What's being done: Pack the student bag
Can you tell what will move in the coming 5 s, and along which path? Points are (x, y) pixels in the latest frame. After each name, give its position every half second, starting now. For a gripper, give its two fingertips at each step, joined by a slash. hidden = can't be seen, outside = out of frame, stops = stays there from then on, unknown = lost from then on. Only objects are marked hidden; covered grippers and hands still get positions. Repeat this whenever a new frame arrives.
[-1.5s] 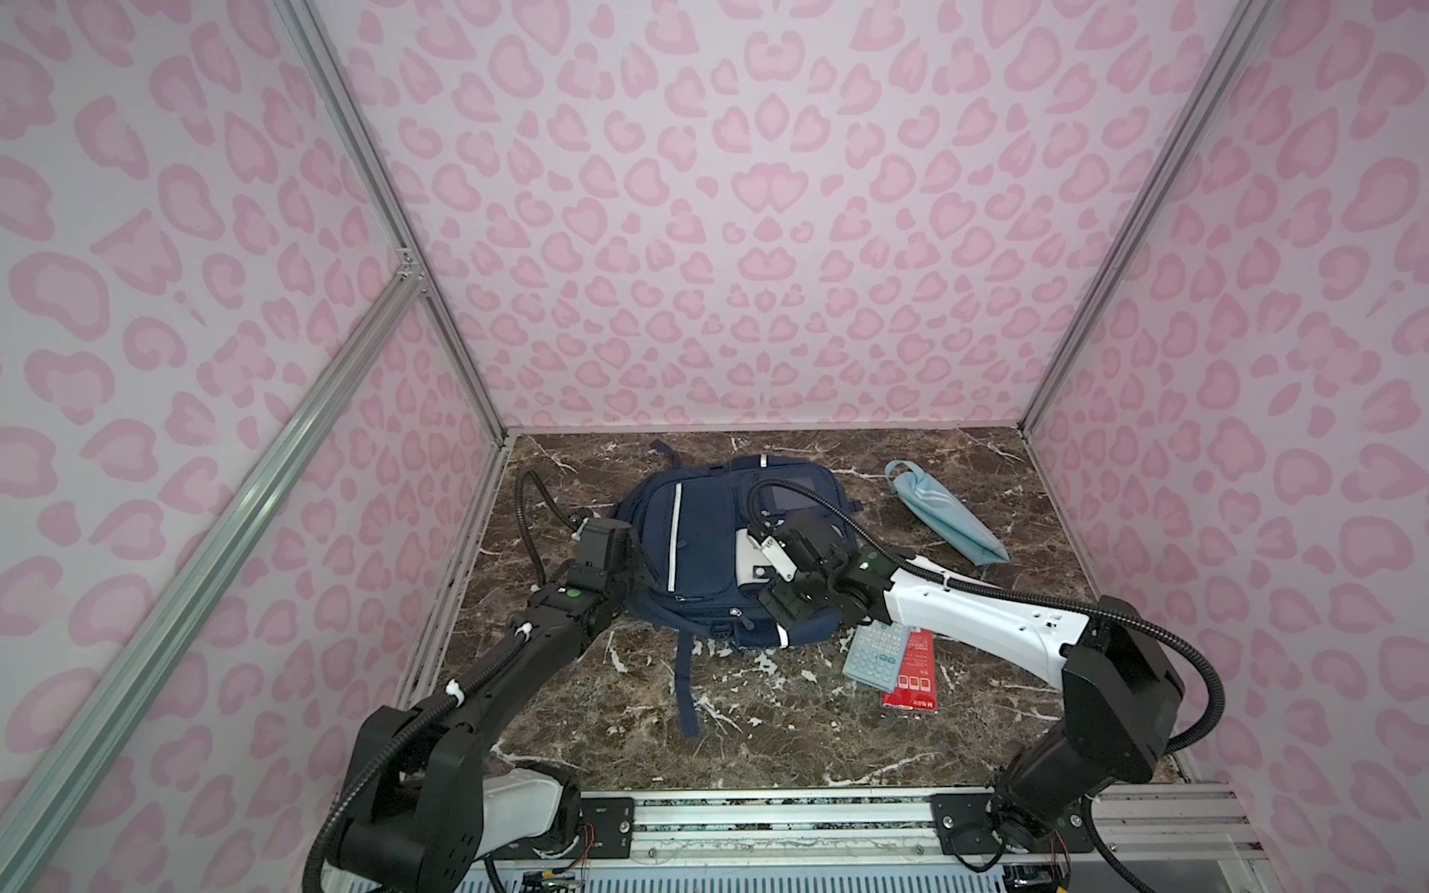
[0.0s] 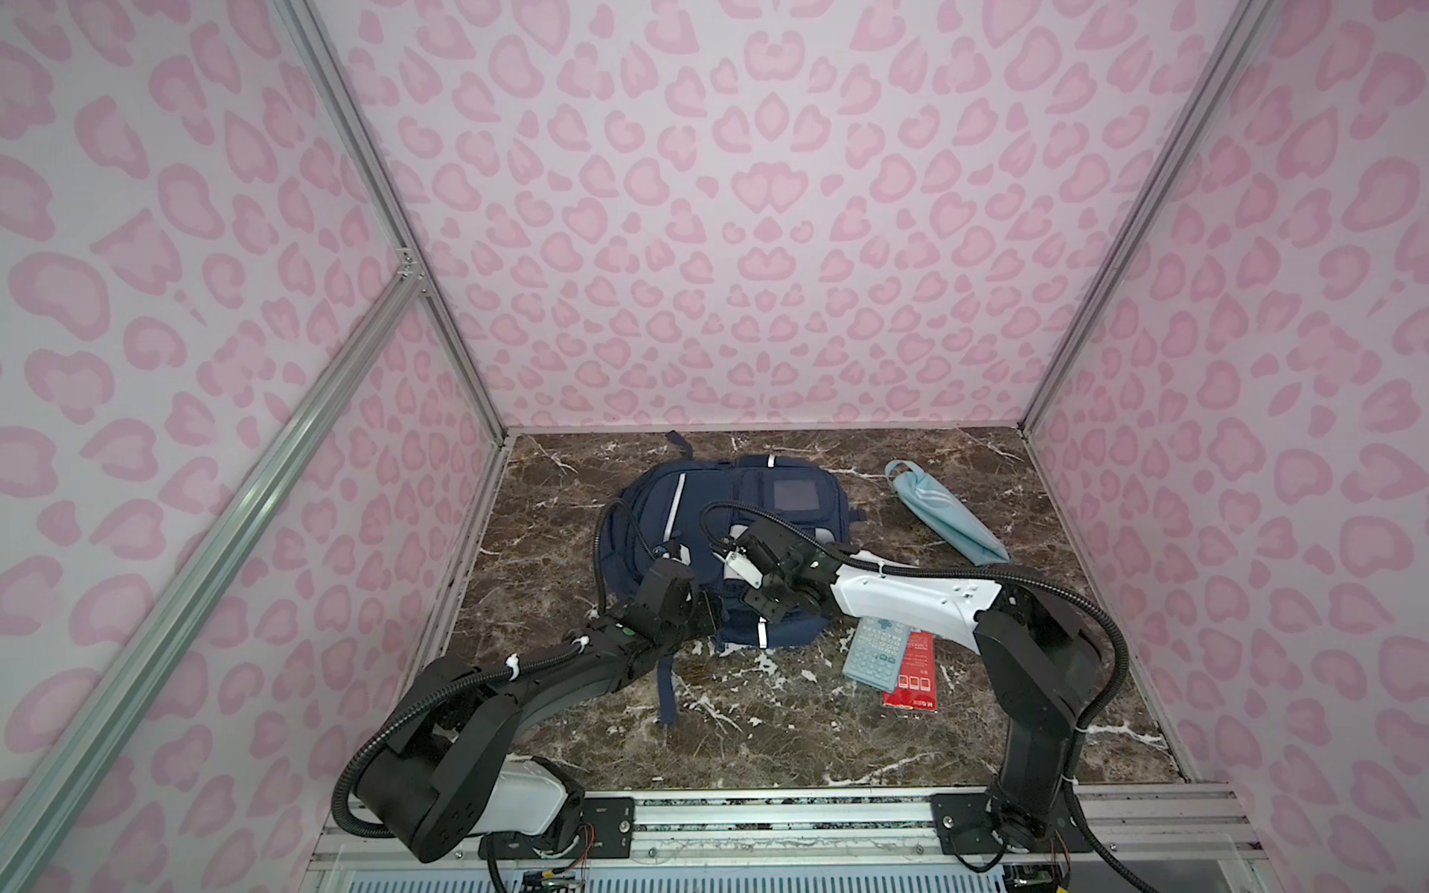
left gripper: (712, 603)/(714, 614) (719, 601)/(721, 612) (721, 598)/(723, 609) (724, 597)/(726, 608) (721, 596)/(723, 607) (697, 594)/(699, 607) (685, 605)/(688, 617) (657, 601)/(659, 612) (661, 609)/(663, 620) (688, 622)/(690, 634) (688, 626)/(690, 637)

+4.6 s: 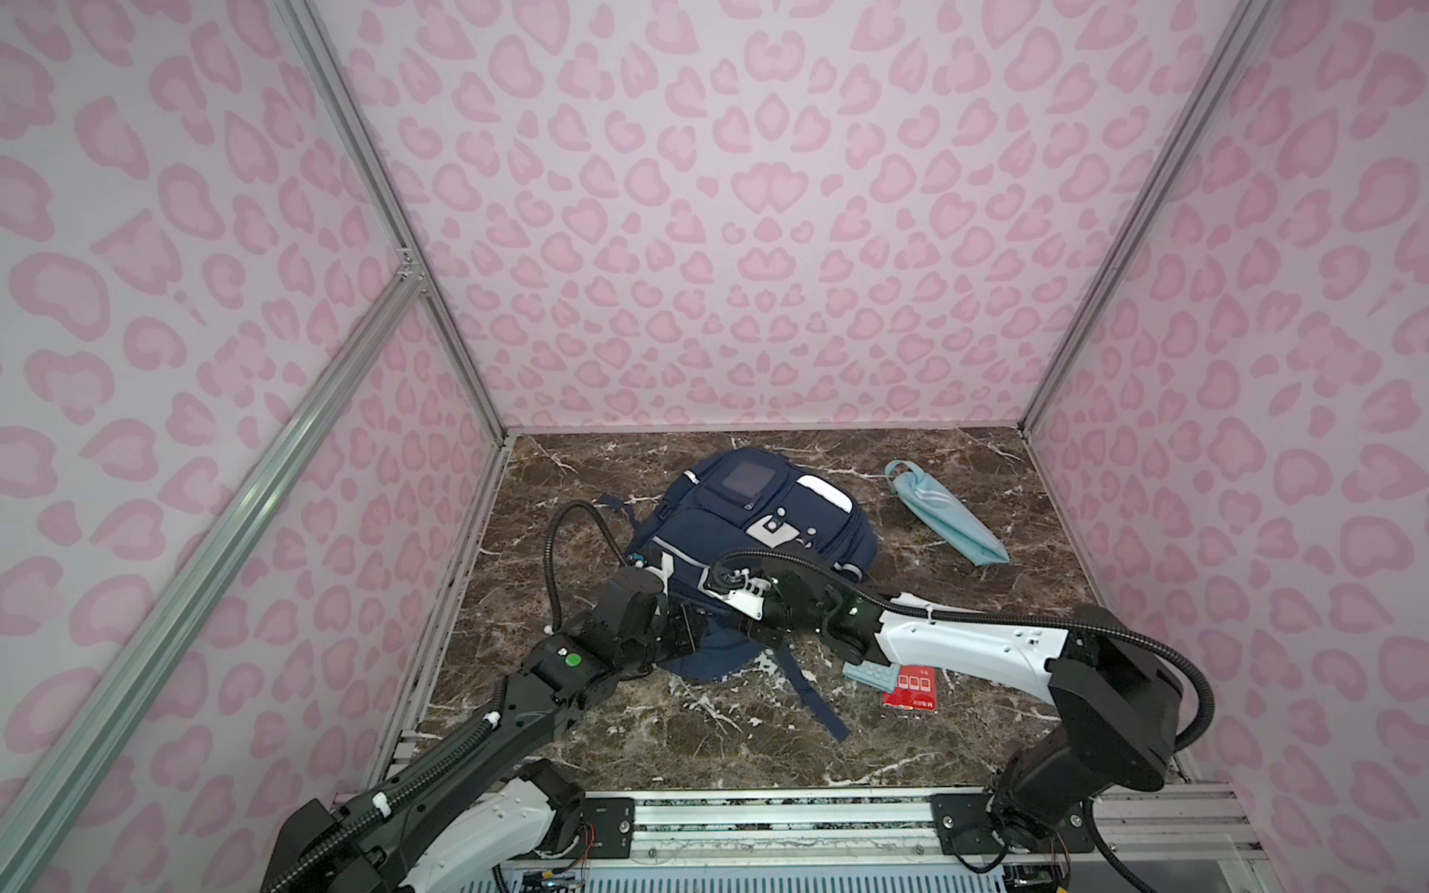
navy blue backpack: (744, 558) (730, 558) (717, 558) (711, 559) (711, 562) (708, 557) (700, 552) (698, 555) (713, 556) stops
left gripper: (694, 625)/(697, 636) (686, 626)/(688, 637) (678, 627)/(680, 638) (686, 626)/(689, 637) (669, 624)/(673, 635) (664, 626)/(667, 637) (681, 631)/(684, 643) (678, 629)/(680, 640) (669, 611)/(673, 622) (669, 634)/(674, 645) (726, 622)/(726, 646)
right gripper: (732, 616)/(741, 627) (753, 602)/(761, 613) (773, 588)/(780, 599) (748, 601)/(755, 613) (736, 614)/(743, 625) (766, 599)/(773, 610) (752, 613)/(759, 625) (734, 631)/(741, 642) (747, 616)/(754, 627) (754, 613)/(760, 625) (827, 590)/(831, 611)

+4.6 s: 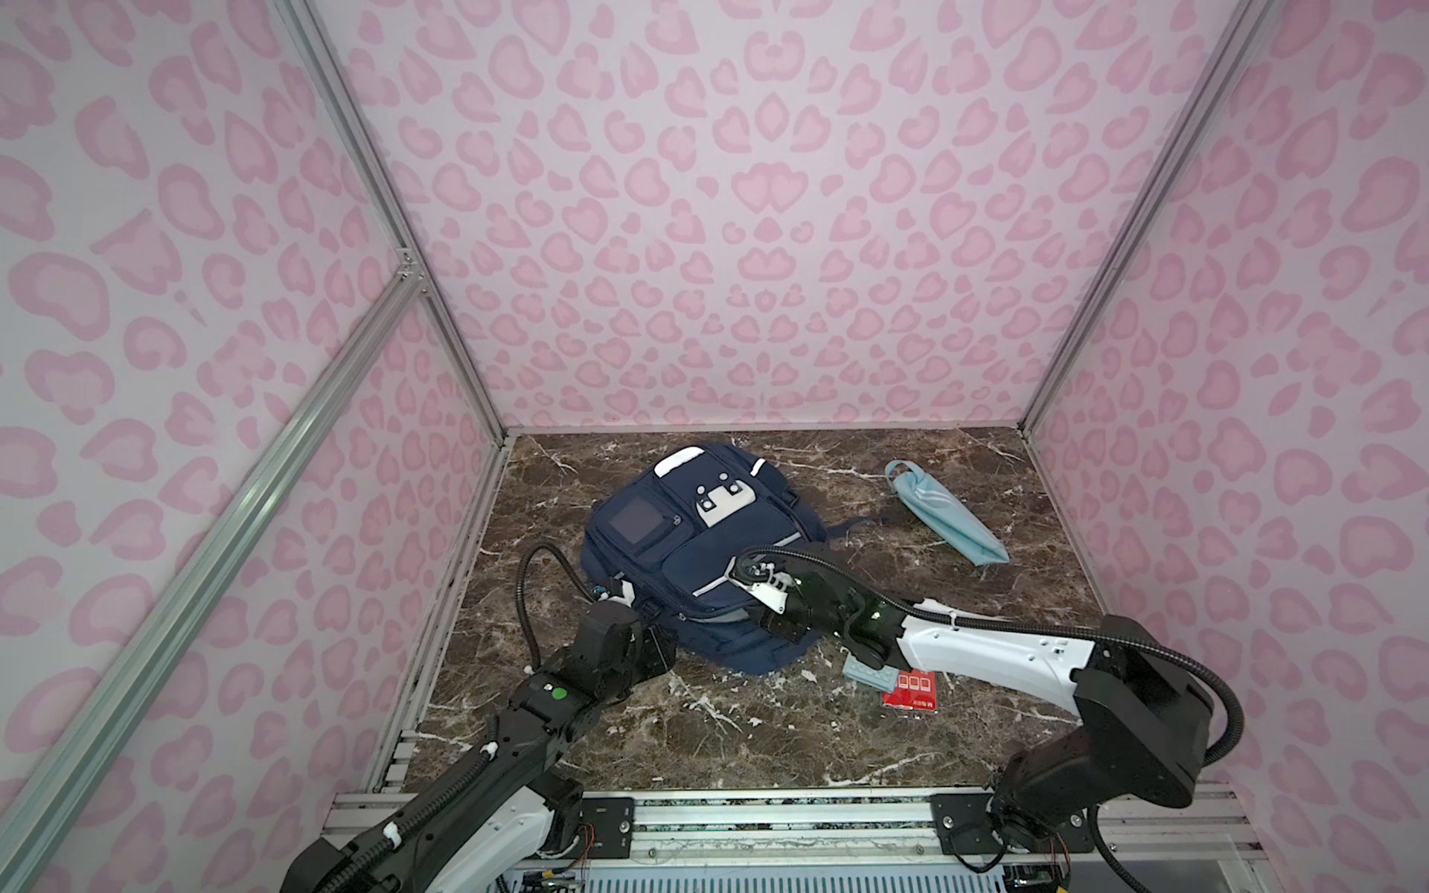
light blue pencil pouch: (947, 513) (947, 513) (947, 513) (947, 513) (947, 513) (947, 513) (947, 513) (951, 513) (955, 520) (949, 522) (920, 529)
grey-blue calculator: (880, 638) (880, 638) (878, 639) (874, 640) (866, 641) (852, 647) stops
left gripper: (670, 641)/(674, 652) (740, 617)/(738, 645) (795, 601)/(790, 638) (816, 603)/(810, 638) (833, 605)/(826, 638) (831, 609)/(824, 641) (822, 578)/(816, 605) (811, 553)/(807, 580) (800, 551)/(783, 589) (793, 599)/(773, 631) (811, 574)/(800, 599)
right gripper: (755, 614)/(761, 625) (845, 585)/(848, 607) (902, 569)/(902, 597) (888, 582)/(888, 606) (869, 592)/(869, 614) (850, 600)/(852, 622) (886, 544)/(888, 569) (916, 494)/(920, 519) (928, 499)/(931, 526) (910, 527)/(916, 550) (902, 521)/(907, 537)

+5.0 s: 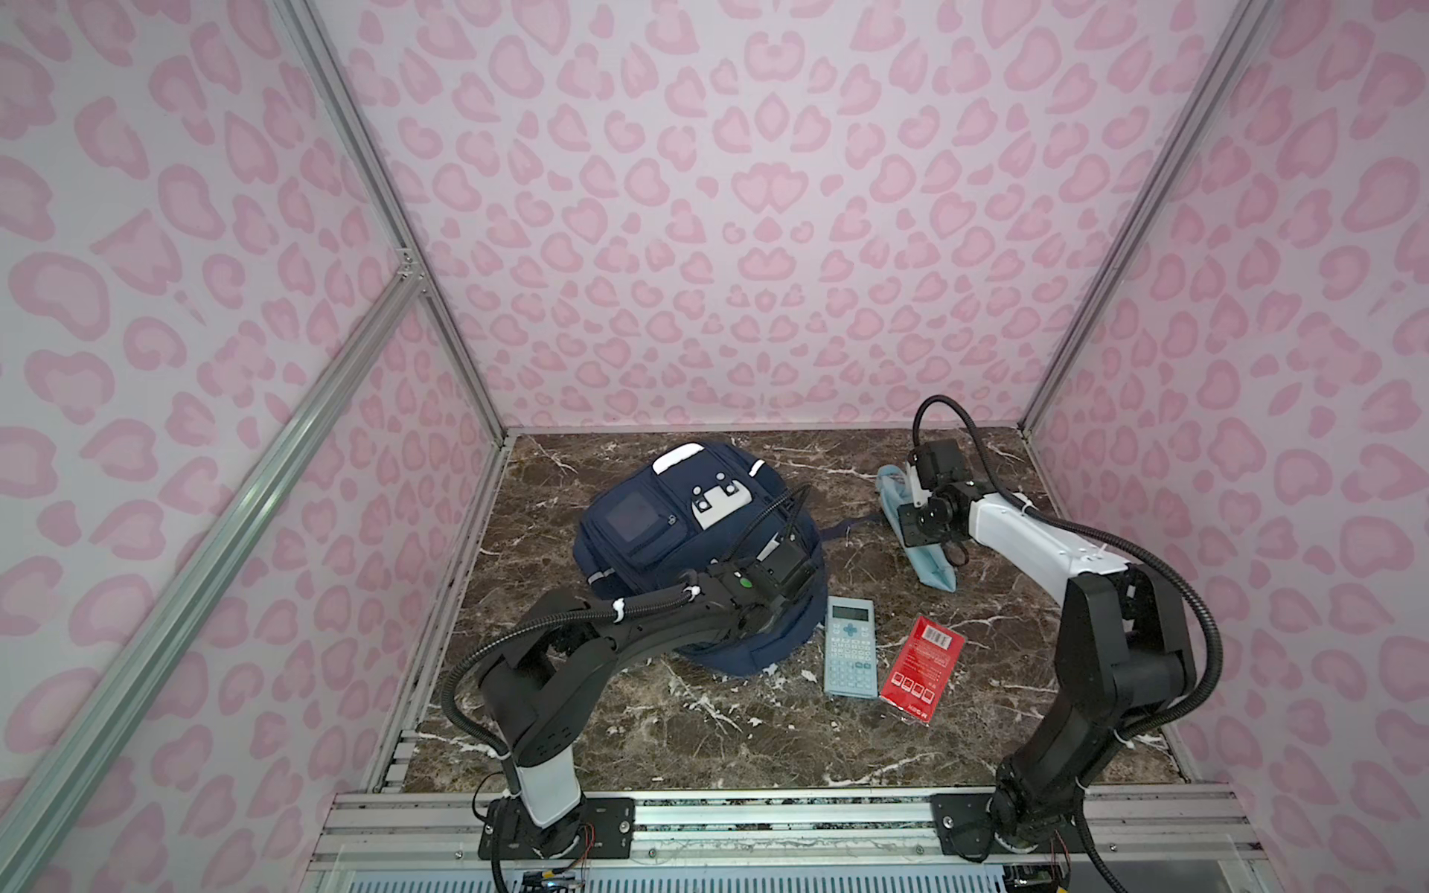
light blue pencil pouch: (918, 529) (865, 570) (865, 573) (866, 571) (786, 558) (744, 578) (739, 580) (727, 580) hidden hidden hidden
left gripper: (813, 572)/(802, 596) (765, 536)/(758, 551) (745, 535)/(740, 548) (736, 536)/(732, 548) (728, 511)/(726, 525) (732, 511)/(730, 525) (721, 531)/(719, 545) (711, 521)/(709, 535) (713, 537)/(711, 551) (717, 556)/(714, 572) (873, 589)/(860, 630)
right gripper: (902, 520)/(907, 536) (865, 528)/(867, 542) (860, 542)/(863, 555) (866, 559)/(871, 573) (797, 545)/(799, 558) (739, 551)/(741, 565) (748, 558)/(750, 572) (732, 562)/(734, 575) (768, 569)/(769, 590) (813, 576)/(811, 607) (920, 598)/(918, 625)

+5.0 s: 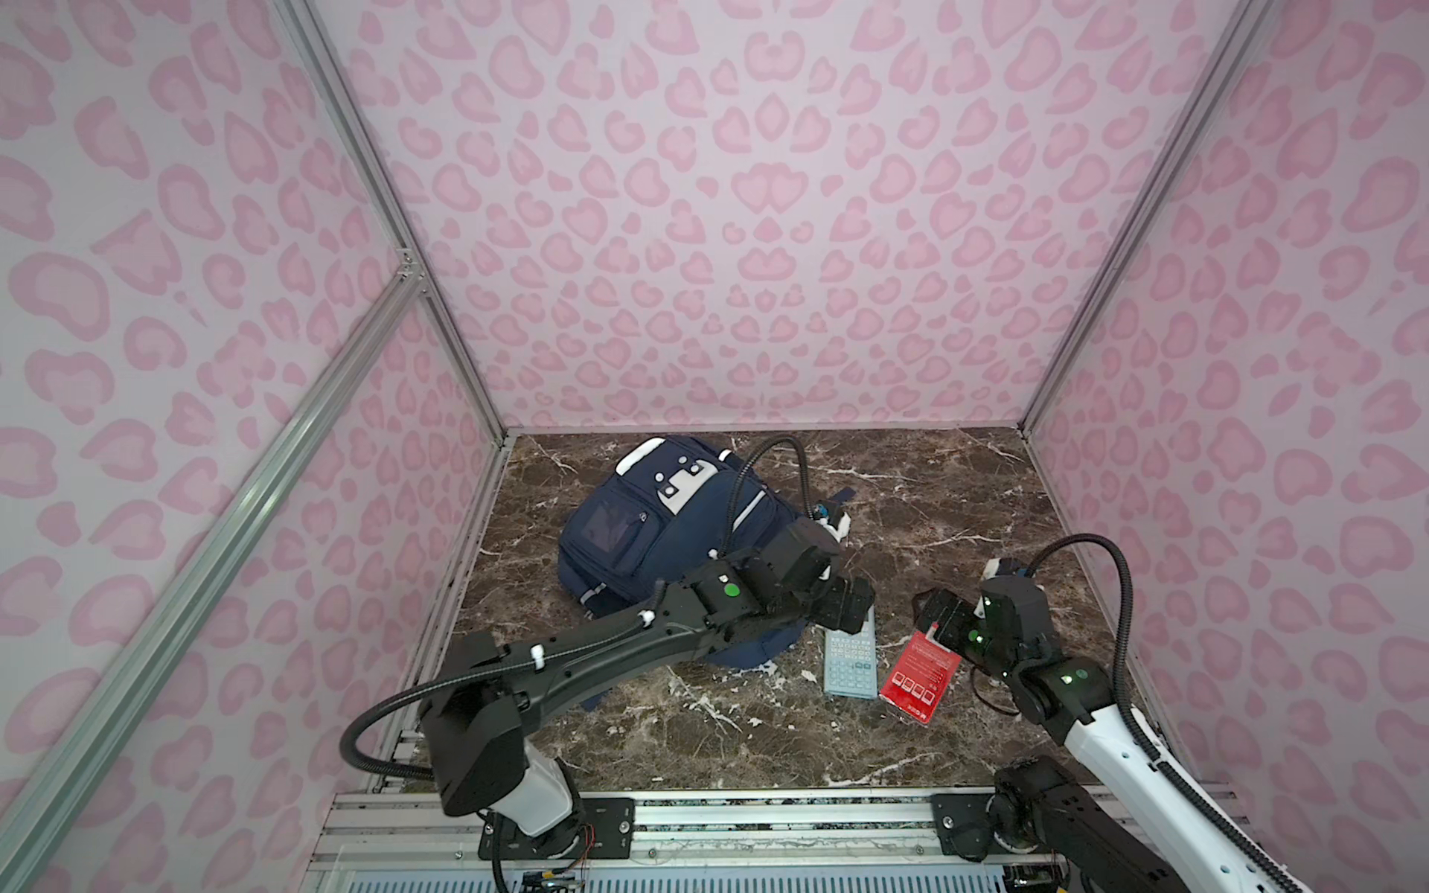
flat red packet: (922, 668) (922, 668) (922, 665) (922, 656) (918, 644) (861, 593) (833, 565) hidden hidden (728, 598) hidden
left gripper: (873, 589)/(860, 630) (936, 609)/(920, 638) (929, 626)/(915, 650) (928, 626)/(915, 651) (916, 611)/(900, 637) (864, 571)/(846, 598) (814, 547)/(799, 571) (765, 544)/(756, 560) (753, 552)/(748, 565) (758, 559)/(755, 576) (712, 569)/(715, 593)
right gripper: (920, 598)/(918, 625) (944, 638)/(956, 665) (939, 634)/(951, 658) (934, 628)/(940, 645) (925, 621)/(932, 633) (874, 569)/(878, 580) (819, 539)/(821, 551) (756, 537)/(758, 550) (764, 543)/(767, 561) (791, 561)/(794, 584) (748, 621)/(755, 642)

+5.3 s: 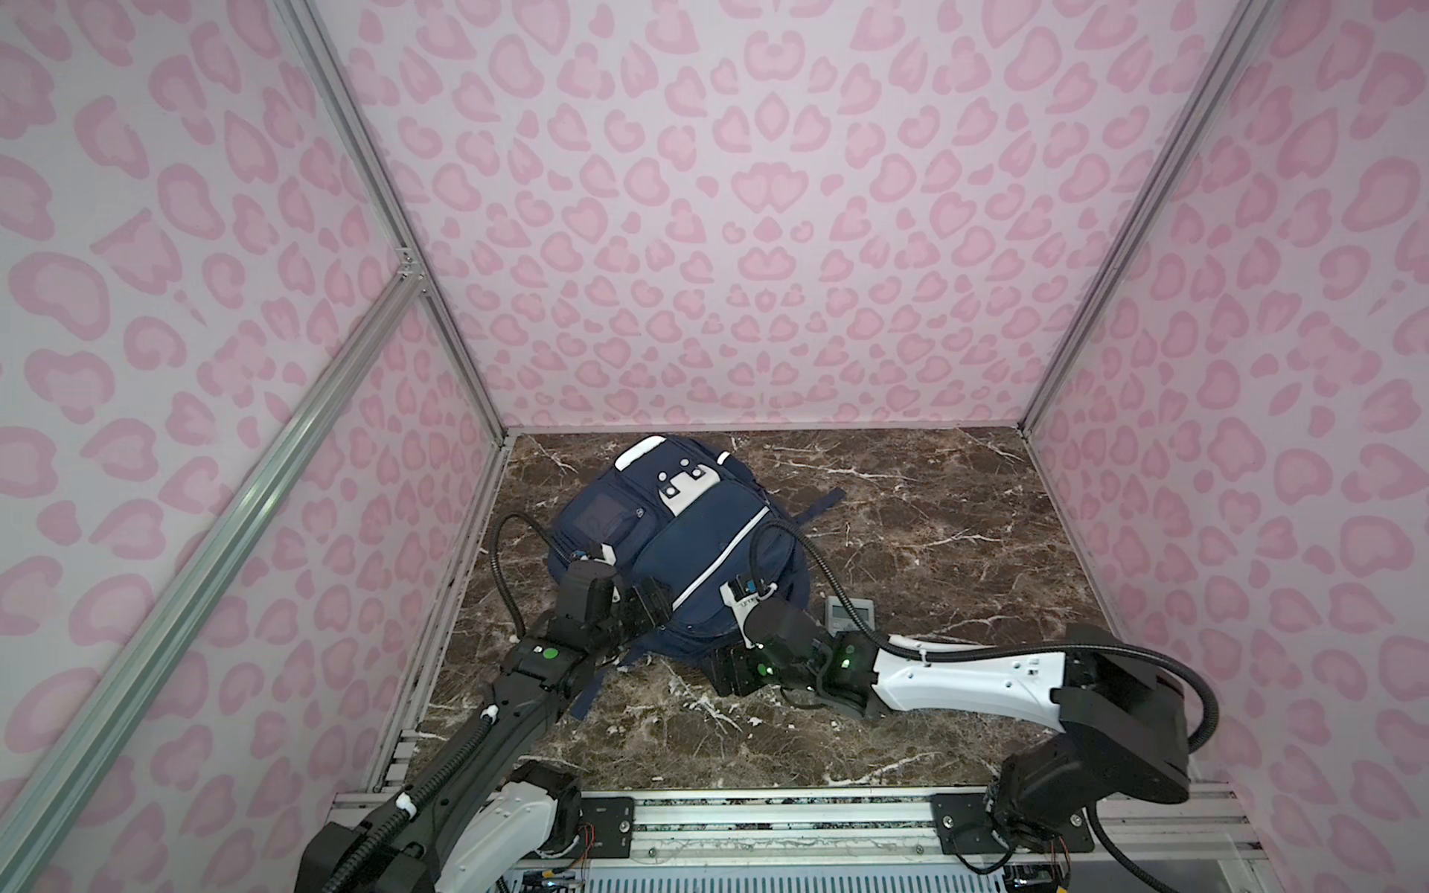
left gripper: (661, 589)/(670, 612) (665, 593)/(670, 608) (683, 587)/(688, 601) (681, 585)/(685, 598) (676, 587)/(681, 601) (674, 593)/(679, 607) (662, 589)/(666, 602) (639, 585)/(644, 600) (653, 621)/(660, 637) stops
right gripper: (712, 668)/(721, 685) (740, 634)/(747, 650) (706, 650)/(714, 668) (681, 625)/(688, 636) (721, 636)/(728, 647) (768, 618)/(775, 629) (789, 613)/(795, 625) (721, 645)/(727, 658) (703, 648)/(710, 663) (739, 626)/(746, 640) (793, 574)/(799, 589)

